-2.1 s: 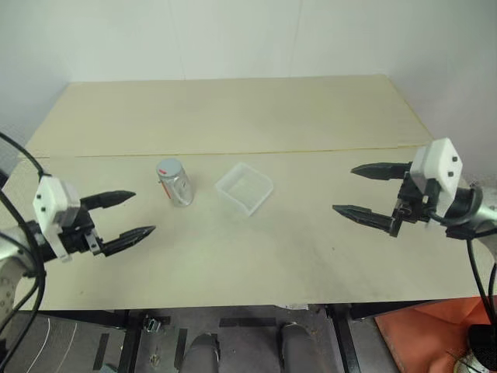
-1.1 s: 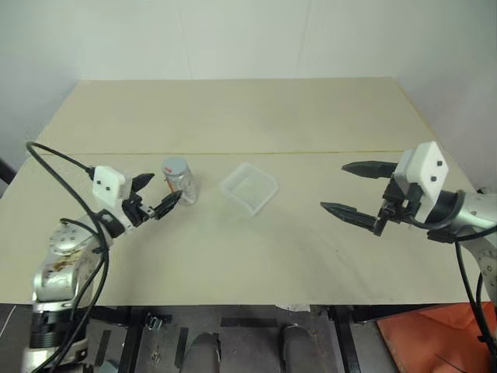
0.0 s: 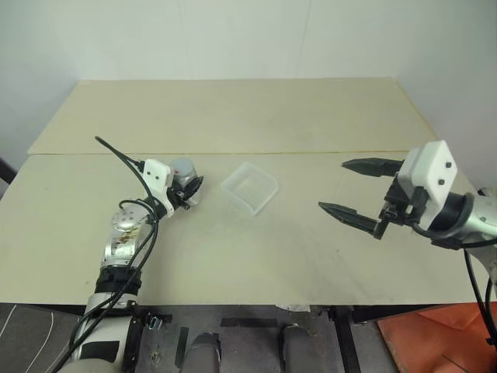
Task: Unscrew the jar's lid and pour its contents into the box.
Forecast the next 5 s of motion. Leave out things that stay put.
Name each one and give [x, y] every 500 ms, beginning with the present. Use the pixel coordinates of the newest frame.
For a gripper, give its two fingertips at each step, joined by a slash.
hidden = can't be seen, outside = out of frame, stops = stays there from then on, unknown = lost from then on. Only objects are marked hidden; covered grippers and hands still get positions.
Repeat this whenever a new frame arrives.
silver jar with red label: [186, 183] [200, 160] [236, 173] [234, 180] [231, 190] [224, 183] [218, 177] [220, 177] [216, 180] [214, 182] [228, 176]
grey lid with red mark: [182, 167] [193, 136] [235, 148] [231, 155] [228, 166] [220, 159] [214, 154] [217, 154] [213, 157] [209, 160] [225, 153]
left gripper: [178, 166]/[203, 176] [217, 145]/[226, 162] [255, 164]/[261, 182] [254, 172]/[258, 192] [252, 184]/[254, 207] [245, 174]/[247, 195] [239, 166]/[241, 186] [242, 167]/[243, 186] [237, 170]/[239, 189] [236, 173]/[237, 193] [251, 166]/[252, 186]
right gripper: [341, 165]/[318, 204] [297, 140]/[276, 183] [244, 122]/[222, 157] [229, 136]/[219, 169] [213, 152]/[221, 185] [236, 139]/[230, 175] [248, 129]/[231, 166] [223, 135]/[202, 168] [235, 134]/[215, 166] [276, 123]/[251, 150] [225, 131]/[202, 165]

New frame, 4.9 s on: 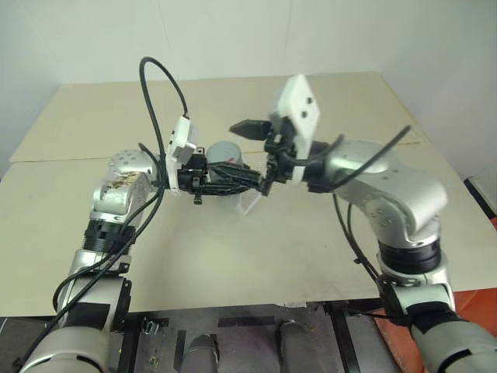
right gripper: [229, 129]/[207, 166] [245, 129]/[222, 162] [270, 127]/[247, 159] [230, 127]/[206, 161] [226, 127]/[203, 162] [270, 110]/[245, 140] [252, 116]/[228, 149] [222, 128]/[201, 163] [222, 134]/[202, 167] [240, 134]/[220, 165] [260, 133]/[238, 163]

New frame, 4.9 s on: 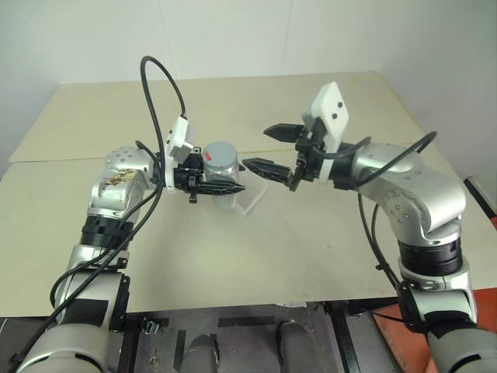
silver jar with red label: [223, 177] [224, 178] [225, 181] [225, 181] [224, 177] [216, 159] [208, 141] [216, 126] [254, 134] [231, 115] [193, 136]
grey lid with red mark: [220, 155] [222, 155] [223, 159] [223, 156] [234, 149] [264, 174] [294, 200] [314, 217] [316, 219] [315, 218] [311, 214]
left gripper: [245, 169]/[246, 188] [246, 169]/[248, 189] [248, 173]/[248, 192] [247, 173]/[248, 193] [244, 169]/[245, 186] [228, 151]/[233, 158] [213, 132]/[220, 130] [222, 129]/[233, 114] [266, 143]/[275, 134] [241, 119]/[252, 103] [190, 127]/[212, 131]
right gripper: [263, 132]/[241, 162] [246, 134]/[226, 170] [228, 143]/[208, 176] [226, 142]/[208, 168] [236, 134]/[218, 158] [262, 153]/[243, 178] [288, 173]/[267, 197] [302, 184]/[280, 209] [297, 178]/[276, 205] [302, 180]/[280, 206] [306, 176]/[286, 204]

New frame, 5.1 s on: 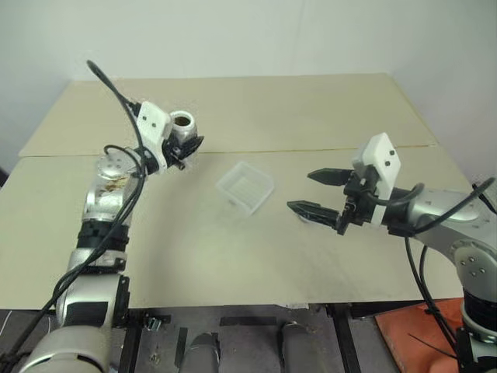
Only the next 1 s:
silver jar with red label: [185, 140] [194, 171] [187, 178]
left gripper: [180, 129]/[204, 137] [186, 158]/[211, 168] [174, 163]/[210, 183]

